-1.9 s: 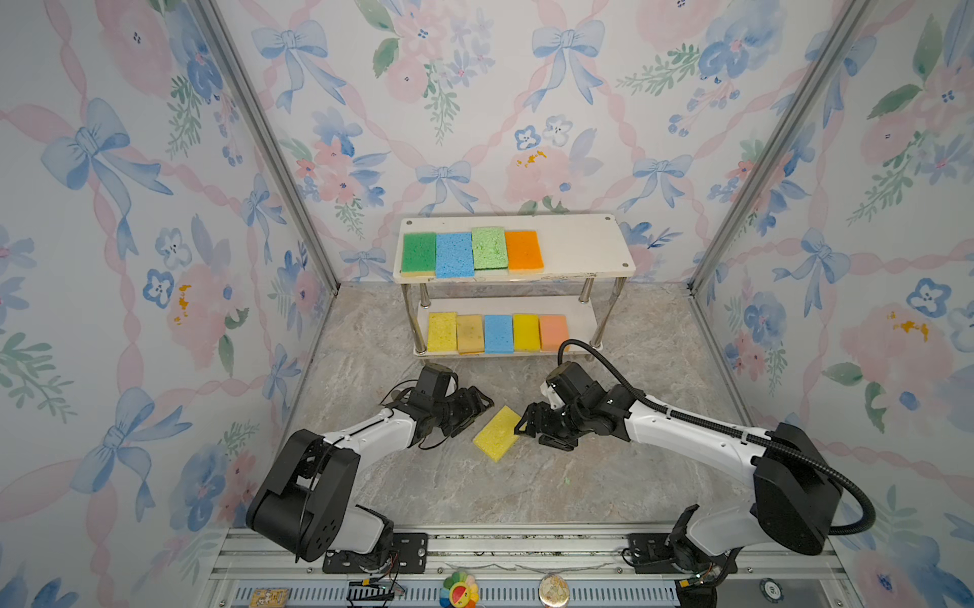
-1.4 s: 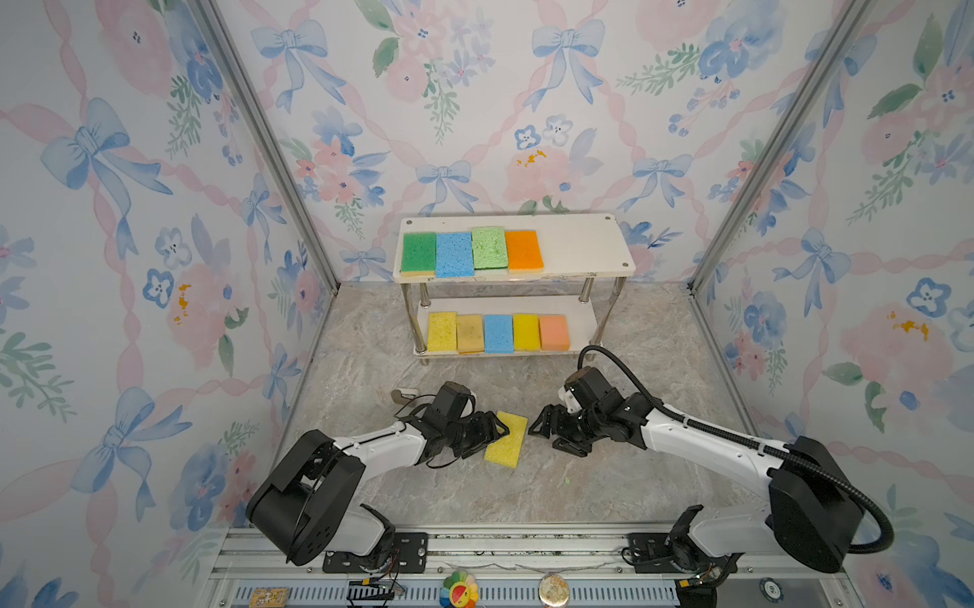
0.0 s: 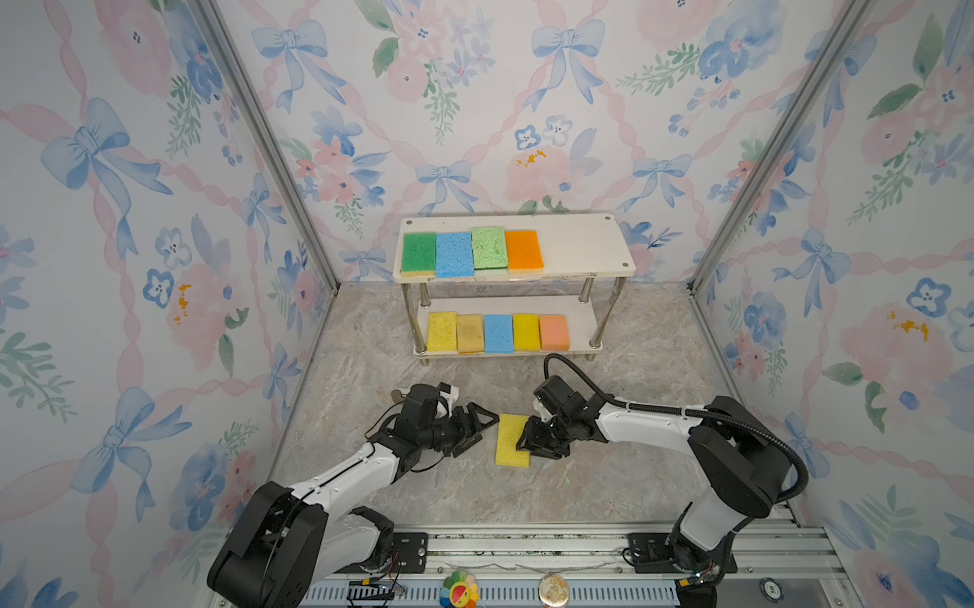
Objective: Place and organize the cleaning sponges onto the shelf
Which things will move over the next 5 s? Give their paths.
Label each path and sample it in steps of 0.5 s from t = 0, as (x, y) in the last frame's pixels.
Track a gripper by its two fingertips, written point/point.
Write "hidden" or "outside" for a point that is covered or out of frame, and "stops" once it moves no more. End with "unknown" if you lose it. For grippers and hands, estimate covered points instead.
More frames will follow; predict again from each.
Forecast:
yellow sponge: (514, 441) (514, 441) (526, 411) (542, 372) (538, 376) (536, 377) (534, 372) (527, 365) (524, 364) (532, 360) (558, 326)
robot's left gripper: (481, 434)/(497, 417) (480, 436)/(499, 416) (492, 416)/(511, 401) (517, 370)/(533, 359) (521, 370)/(530, 360) (525, 367)/(527, 364) (522, 359)/(523, 358) (518, 355)/(518, 353) (513, 354)/(514, 352) (512, 354)/(514, 350) (488, 363)/(495, 342)
robot's right gripper: (517, 449)/(531, 454) (522, 451)/(526, 452) (542, 415)/(543, 415) (556, 380)/(556, 380) (552, 386)/(552, 386) (549, 386)/(552, 387) (559, 378)/(575, 384) (543, 383)/(559, 389) (539, 382)/(548, 384) (543, 383)/(544, 383) (588, 353)/(588, 353)

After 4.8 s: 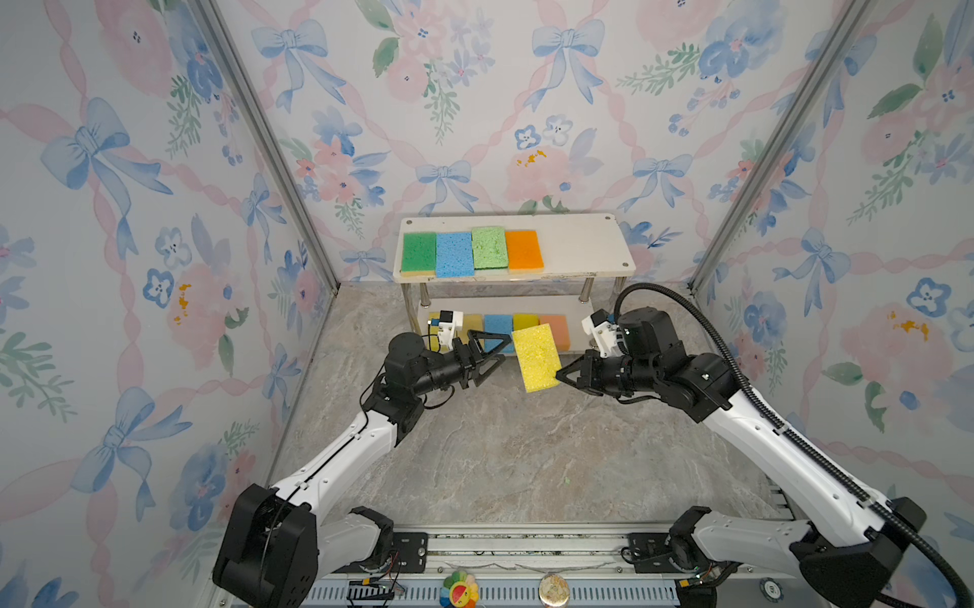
yellow sponge: (537, 357) (590, 280) (606, 238) (600, 229) (584, 231) (574, 237) (571, 245) (562, 248) stops
robot's left gripper: (504, 357)/(510, 341) (478, 370)/(492, 349) (467, 386)/(487, 367) (460, 407)/(482, 386) (452, 409)/(472, 387) (454, 411)/(474, 389) (454, 411)/(474, 389) (455, 411)/(475, 389) (454, 412)/(474, 389) (453, 401)/(473, 379) (419, 371)/(443, 351)
robot's right gripper: (558, 375)/(558, 375) (622, 307)/(623, 307) (630, 262)/(631, 262) (617, 250)/(618, 251) (602, 252)/(603, 252) (592, 255)/(592, 256) (587, 261)/(588, 262) (578, 261)/(580, 262) (571, 255)/(579, 262) (583, 250)/(595, 260) (656, 298)/(672, 308)

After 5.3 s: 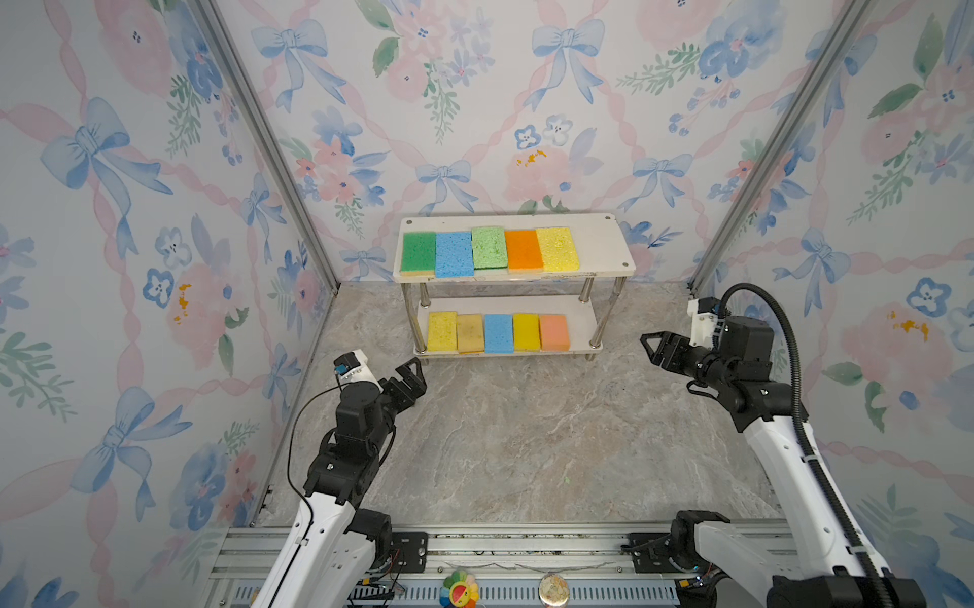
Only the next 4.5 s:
robot's left gripper: (388, 378)/(417, 359) (363, 395)/(399, 377) (350, 390)/(390, 373) (357, 390)/(395, 375) (361, 389)/(400, 377) (377, 388)/(415, 383) (392, 362)/(427, 362) (387, 366)/(423, 368) stops
robot's right gripper: (642, 337)/(663, 344) (617, 369)/(647, 366) (612, 361)/(642, 357) (617, 365)/(649, 361) stops

